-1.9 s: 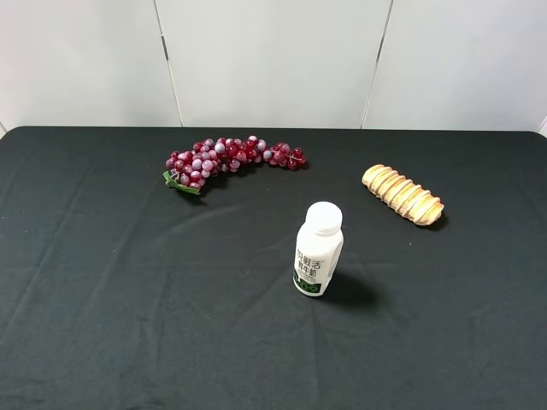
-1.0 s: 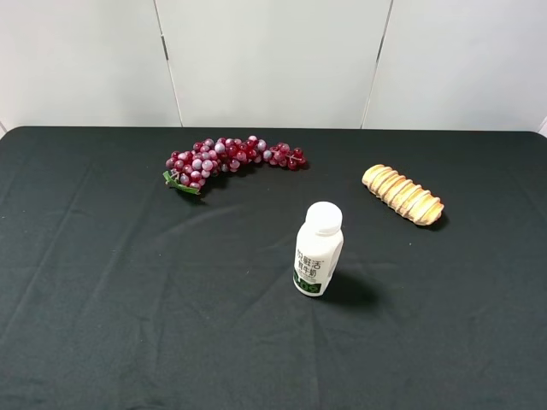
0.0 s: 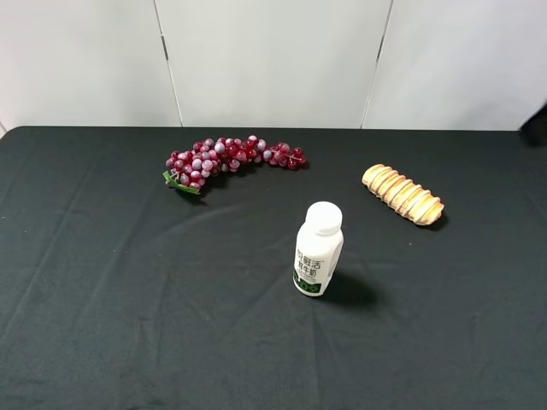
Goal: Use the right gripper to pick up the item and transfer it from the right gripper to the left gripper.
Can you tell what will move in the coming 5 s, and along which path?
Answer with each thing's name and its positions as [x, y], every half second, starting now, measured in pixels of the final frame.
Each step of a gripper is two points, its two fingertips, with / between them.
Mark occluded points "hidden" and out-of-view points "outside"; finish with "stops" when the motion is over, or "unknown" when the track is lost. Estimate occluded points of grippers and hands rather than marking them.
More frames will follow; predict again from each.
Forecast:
striped bread roll: [403, 195] [403, 195] [403, 195] [403, 195] [403, 195] [403, 195] [402, 194] [400, 173] [397, 143] [395, 112] [345, 132]
right gripper: [523, 140]/[543, 115] [479, 171]/[498, 144] [436, 201]/[454, 173] [414, 226]/[433, 196] [412, 230]/[432, 199] [409, 228]/[429, 200] [410, 221]/[423, 203] [412, 198]/[422, 184] [413, 168]/[422, 154] [414, 139]/[423, 124] [377, 157]/[382, 142]

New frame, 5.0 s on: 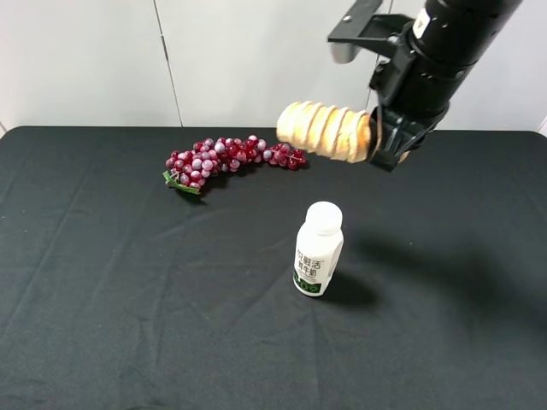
striped bread roll: [341, 134] [291, 156] [271, 165] [271, 167] [269, 163] [263, 146] [259, 144] [252, 137] [244, 124] [241, 120] [240, 126]
right gripper: [373, 159]/[379, 143] [332, 177]/[335, 160] [312, 186]/[314, 167] [313, 187]/[313, 168] [311, 183]/[311, 164] [305, 171]/[306, 151] [302, 170]/[303, 150] [296, 168]/[299, 147] [291, 160]/[295, 137] [291, 157]/[295, 134] [288, 165]/[296, 127]
left gripper: outside outside outside outside outside [36, 167]/[13, 215] [111, 103]/[80, 160] [186, 78]/[151, 140] [223, 63]/[188, 129] [223, 71]/[199, 118] [218, 90]/[205, 113]

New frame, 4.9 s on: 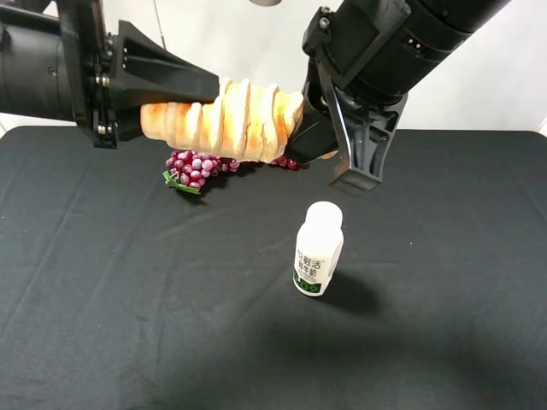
striped bread roll: [240, 122] [239, 139] [238, 141] [238, 142] [237, 143] [237, 144] [236, 145] [235, 143] [233, 141] [229, 124] [211, 88]
right gripper: [291, 157]/[295, 134] [282, 192]/[300, 103] [340, 183]/[369, 92] [444, 168]/[467, 103] [538, 154]/[545, 124] outside outside outside outside outside outside
left gripper: [218, 88]/[205, 111] [217, 98]/[204, 119] [217, 99]/[204, 120] [217, 99]/[204, 120] [217, 99]/[204, 121] [217, 100]/[204, 121] [217, 101]/[204, 122] [216, 100]/[204, 121] [215, 98]/[203, 120] [213, 81]/[201, 103] [199, 43]/[188, 66]

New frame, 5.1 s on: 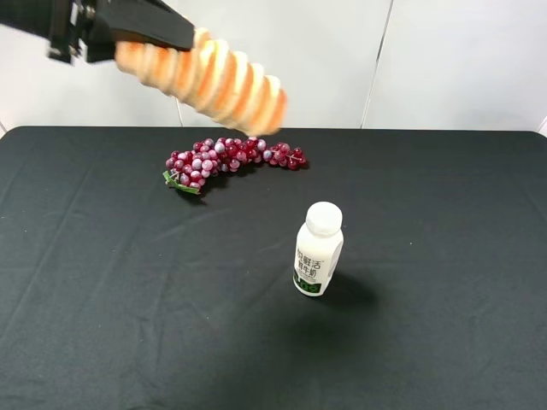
striped bread roll: [203, 83] [124, 82] [97, 146] [120, 178] [144, 210] [148, 222] [137, 226] [127, 232] [121, 238] stops
left gripper: [192, 38]/[181, 61] [122, 47]/[112, 66] [99, 116]/[90, 131] [121, 148]/[112, 161] [143, 180]/[134, 192] [151, 193]/[133, 205] [153, 195]/[106, 209] [144, 181]/[82, 195] [127, 157]/[69, 169] outside outside

